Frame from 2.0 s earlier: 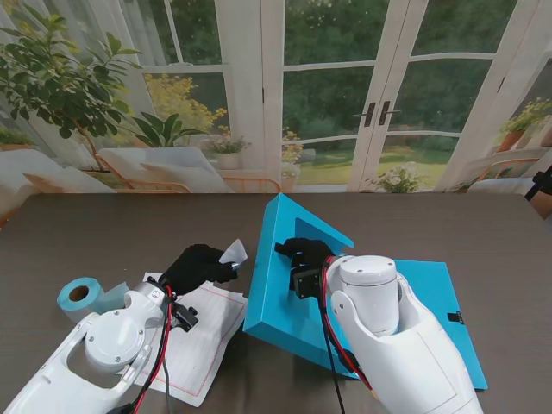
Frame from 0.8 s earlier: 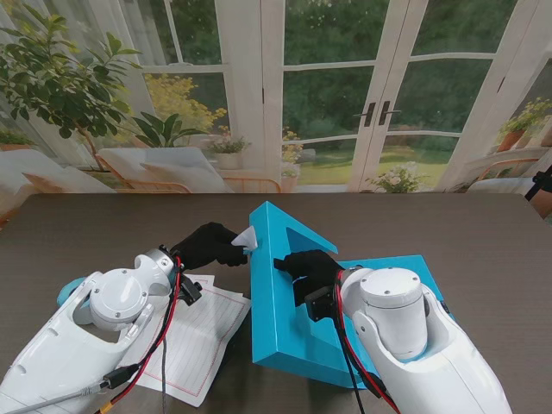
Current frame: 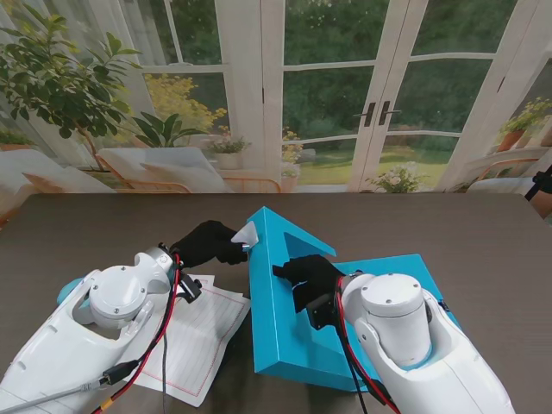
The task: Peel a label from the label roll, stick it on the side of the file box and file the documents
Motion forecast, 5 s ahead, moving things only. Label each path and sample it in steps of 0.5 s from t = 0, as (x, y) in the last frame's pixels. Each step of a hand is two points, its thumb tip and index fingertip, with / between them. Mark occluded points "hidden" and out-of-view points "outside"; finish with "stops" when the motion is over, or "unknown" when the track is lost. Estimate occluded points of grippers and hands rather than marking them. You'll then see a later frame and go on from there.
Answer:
white label: (247, 235) (247, 235) (247, 235) (248, 236) (249, 237) (248, 240) (249, 244) stops
blue file box: (348, 309) (348, 310) (348, 310) (348, 312) (349, 314) (348, 315) (350, 325) (347, 330) stops
left hand: (248, 247)/(245, 239) (248, 246)/(245, 238) (248, 246)/(246, 238) (249, 246)/(246, 239) (251, 247)/(247, 239) (250, 248)/(246, 241) (251, 251)/(247, 244) (248, 254)/(244, 247) (243, 252)/(239, 248) (239, 243)/(240, 250) (237, 237)/(241, 238)
right hand: (274, 270)/(287, 276) (274, 273)/(287, 279) (274, 274)/(287, 280) (278, 276)/(288, 283) (282, 277)/(289, 286) (283, 278)/(288, 288) (284, 280)/(288, 291) stops

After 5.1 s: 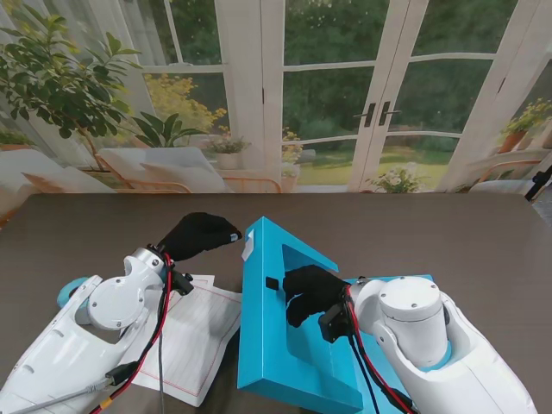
left hand: (236, 236)/(241, 235) (239, 240)/(254, 230) (245, 240)/(259, 231) (251, 240)/(264, 227) (256, 239)/(267, 218) (254, 236)/(265, 213) (248, 236)/(258, 215) (252, 237)/(259, 214) (255, 237)/(261, 213) (258, 239)/(262, 215) (259, 240)/(262, 218)
right hand: (284, 282)/(287, 295) (284, 282)/(287, 295) (284, 283)/(287, 296) (284, 283)/(287, 298) (283, 284)/(285, 302) (283, 284)/(285, 303) (283, 284)/(285, 303) (282, 285)/(285, 305) (282, 286)/(283, 309) (282, 286)/(281, 314) (283, 286)/(282, 314)

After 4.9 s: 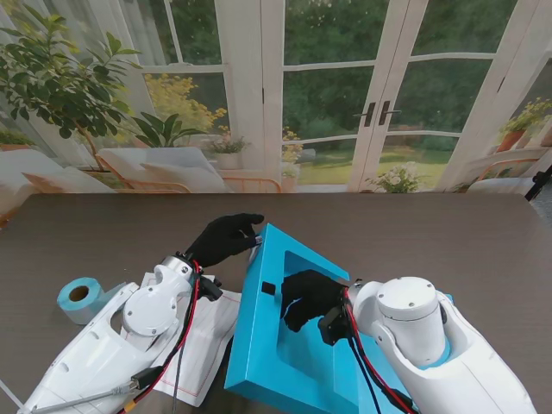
white label: (254, 251) (259, 245) (267, 244) (270, 250) (260, 265) (260, 265) (260, 263) (264, 256) stops
blue file box: (347, 339) (351, 337) (358, 338) (366, 342) (369, 345) (369, 344) (370, 338) (373, 329) stops
left hand: (260, 240)/(264, 218) (252, 240)/(254, 219) (243, 242)/(245, 221) (241, 245)/(242, 225) (241, 248)/(241, 229) (241, 250)/(241, 232) (240, 253)/(241, 234) (235, 258)/(235, 243) (205, 265)/(202, 257) (174, 282)/(160, 274) (177, 293)/(160, 288)
right hand: (282, 286)/(281, 315) (286, 283)/(285, 311) (289, 283)/(291, 307) (295, 287)/(301, 305) (305, 287)/(307, 301) (310, 284)/(309, 297) (317, 280)/(317, 292) (318, 270)/(319, 282) (314, 263)/(312, 276) (301, 257)/(296, 268) (297, 251)/(287, 262)

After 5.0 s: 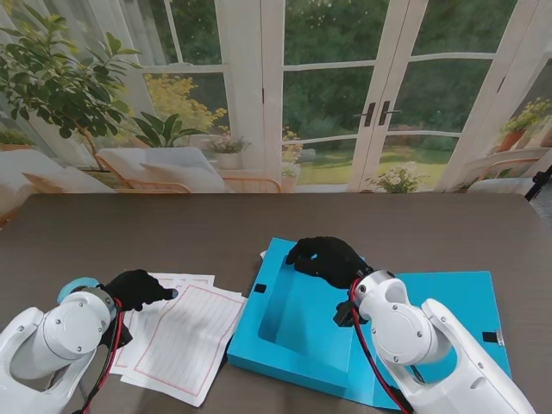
red-lined paper sheet: (165, 323) (165, 323) (165, 323) (165, 323) (165, 323) (165, 323) (165, 323) (165, 323) (163, 326) (162, 333) (163, 335)
left hand: (177, 293)/(160, 288) (181, 296)/(157, 309) (178, 301)/(148, 317) (174, 302)/(145, 319) (175, 302)/(149, 318) (179, 303)/(158, 317) (186, 299)/(168, 314) (179, 300)/(158, 314) (178, 305)/(155, 321) (181, 310)/(159, 329) (180, 296)/(162, 319)
right hand: (297, 251)/(287, 262) (299, 257)/(284, 256) (302, 263)/(285, 263) (303, 268)/(287, 269) (304, 271)/(288, 272) (305, 273)/(290, 274) (306, 275)/(291, 276) stops

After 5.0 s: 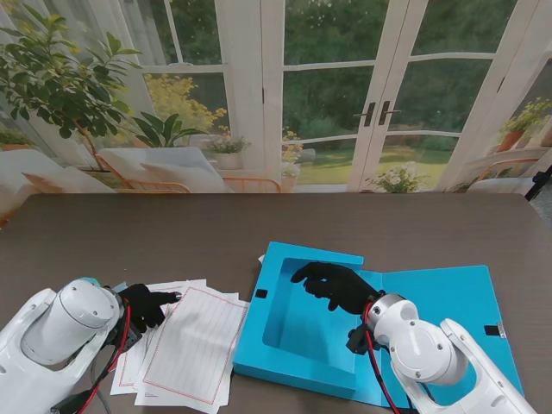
red-lined paper sheet: (195, 344) (197, 340) (197, 340) (196, 340) (192, 334) (186, 316) (188, 290) (209, 264) (230, 251) (239, 247) (244, 249)
left hand: (180, 296)/(162, 319) (182, 308)/(169, 313) (183, 306)/(172, 312) (184, 303)/(173, 309) (179, 293)/(170, 299) (178, 274)/(171, 282) (189, 248)/(183, 256) (209, 224)/(203, 233) (228, 207)/(222, 216) (236, 202)/(230, 211) (241, 206)/(235, 214)
right hand: (307, 279)/(292, 280) (307, 280)/(292, 281) (308, 280)/(292, 281) (308, 280)/(293, 281) (307, 280)/(292, 280) (306, 279)/(291, 279) (304, 276)/(288, 280) (301, 267)/(285, 280) (299, 256)/(283, 280) (296, 251)/(280, 274) (294, 250)/(277, 269)

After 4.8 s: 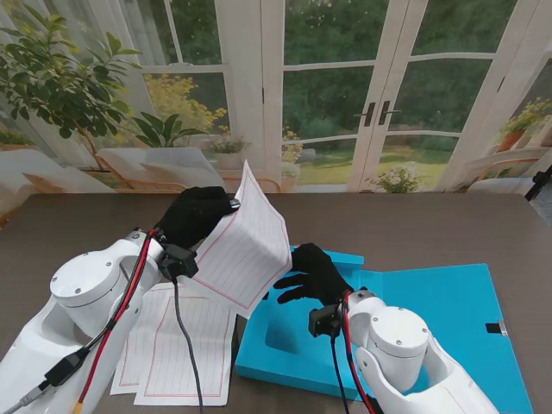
red-lined paper sheet: (242, 247) (247, 254) (252, 246) (261, 241) (260, 263) (264, 273) (281, 270) (306, 280) (324, 299) (332, 308) (333, 312)
left hand: (238, 204)/(233, 212) (246, 210)/(239, 218) (248, 211)/(241, 219) (244, 218)/(238, 227) (232, 227)/(229, 236) (228, 231)/(226, 240) (226, 230)/(226, 239) (220, 230)/(222, 232) (219, 233)/(221, 226) (218, 237)/(221, 230) (219, 239)/(222, 232)
right hand: (294, 249)/(277, 270) (293, 250)/(276, 267) (297, 248)/(282, 260) (301, 246)/(290, 258) (299, 251)/(295, 261) (303, 252)/(303, 260) (317, 247)/(319, 257) (333, 252)/(336, 262) (342, 267)/(346, 276) (345, 273)/(350, 282) (344, 281)/(350, 288)

